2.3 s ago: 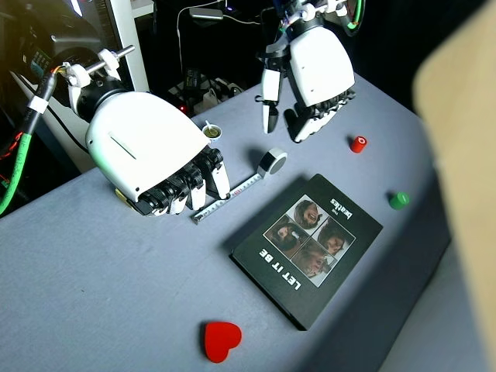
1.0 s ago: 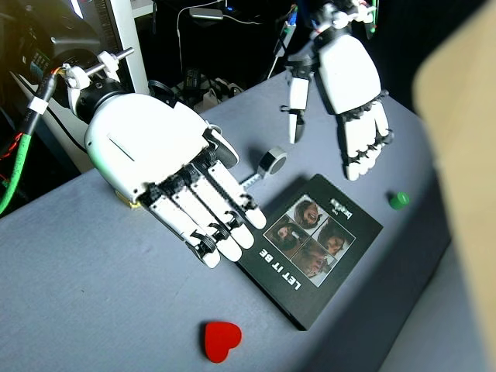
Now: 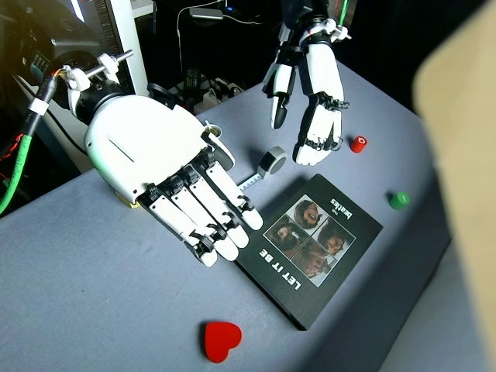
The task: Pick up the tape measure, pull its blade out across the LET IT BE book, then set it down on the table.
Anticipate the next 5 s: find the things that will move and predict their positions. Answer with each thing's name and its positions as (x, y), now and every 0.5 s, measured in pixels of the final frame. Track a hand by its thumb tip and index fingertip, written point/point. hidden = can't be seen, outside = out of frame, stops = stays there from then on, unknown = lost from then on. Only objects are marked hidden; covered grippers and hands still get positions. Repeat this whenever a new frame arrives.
grey tape measure: (271, 162) (271, 162) (271, 162) (271, 162) (271, 162) (271, 162) (271, 162) (275, 162) (295, 161) (315, 160) (356, 154)
left robot hand: (232, 167)/(259, 226) (231, 166)/(258, 226) (231, 166)/(257, 226) (231, 166)/(257, 226) (231, 166)/(257, 226) (231, 166)/(257, 226) (231, 166)/(257, 226) (233, 164)/(260, 223) (242, 153)/(273, 211) (252, 143)/(287, 199) (324, 169)/(365, 210)
right robot hand: (276, 127)/(299, 161) (272, 134)/(293, 165) (269, 139)/(287, 169) (267, 142)/(283, 172) (263, 145)/(278, 175) (263, 148)/(276, 177) (264, 150)/(277, 179) (269, 151)/(281, 179) (287, 152)/(300, 178) (305, 153)/(319, 177) (342, 148)/(361, 173)

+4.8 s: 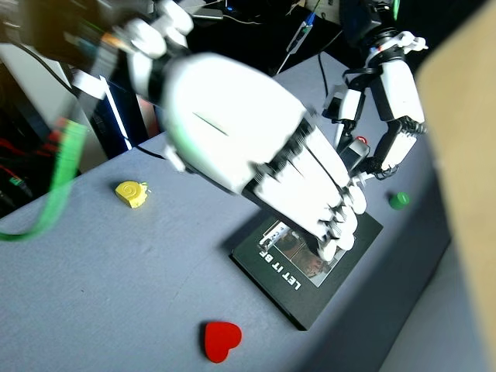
left robot hand: (322, 159)/(362, 210) (327, 184)/(370, 211) (319, 198)/(355, 218) (312, 205)/(342, 222) (305, 214)/(330, 229) (305, 216)/(329, 231) (306, 221)/(325, 237) (306, 224)/(325, 238) (306, 224)/(326, 239) (305, 224)/(325, 237) (303, 225)/(324, 235)

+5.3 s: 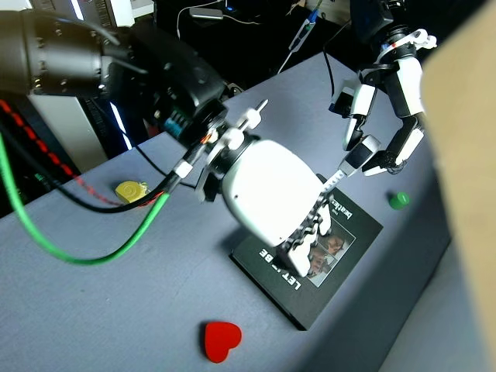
left robot hand: (302, 225)/(324, 233) (294, 240)/(316, 251) (285, 257)/(308, 269) (280, 279)/(304, 293) (274, 300)/(300, 317) (269, 317)/(296, 336) (266, 331)/(294, 352) (264, 333)/(293, 364) (262, 320)/(290, 368) (261, 307)/(288, 370) (271, 257)/(310, 346)

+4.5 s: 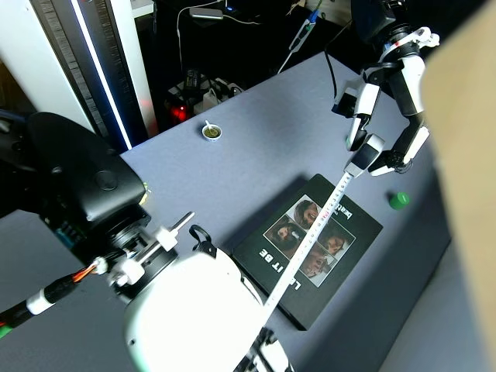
grey tape measure: (365, 155) (366, 157) (368, 160) (371, 165) (372, 167) (372, 167) (373, 167) (370, 166) (368, 166) stops
left robot hand: (261, 307)/(288, 370) (271, 257)/(310, 346) (280, 210)/(328, 319) (274, 187)/(311, 283) (262, 170)/(302, 257) (260, 167)/(303, 253) (260, 170)/(301, 250) (245, 162)/(286, 236) (230, 154)/(272, 221) (215, 146)/(257, 206) (215, 146)/(257, 205)
right robot hand: (351, 149)/(372, 173) (353, 151)/(373, 174) (355, 153)/(374, 176) (359, 159)/(378, 181) (360, 161)/(377, 183) (360, 162)/(377, 184) (361, 162)/(377, 182) (359, 161)/(374, 181) (356, 160)/(372, 180) stops

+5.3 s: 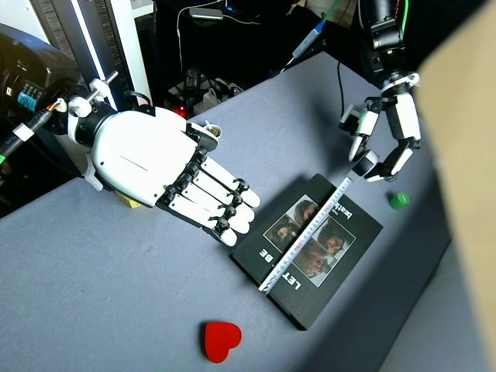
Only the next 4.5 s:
grey tape measure: (363, 165) (357, 153) (329, 137) (301, 137) (304, 146) (303, 156) (307, 160) stops
left robot hand: (215, 146)/(257, 205) (217, 144)/(260, 203) (220, 147)/(262, 207) (226, 154)/(269, 215) (227, 157)/(268, 217) (228, 157)/(269, 217) (227, 156)/(270, 215) (219, 183)/(248, 217) (212, 184)/(230, 203) (217, 187)/(232, 204)
right robot hand: (352, 160)/(368, 179) (346, 146)/(362, 168) (319, 131)/(332, 152) (293, 130)/(305, 150) (297, 139)/(309, 160) (305, 140)/(321, 168) (320, 134)/(359, 170) (349, 147)/(383, 180) (331, 154)/(362, 166) (294, 159)/(317, 157)

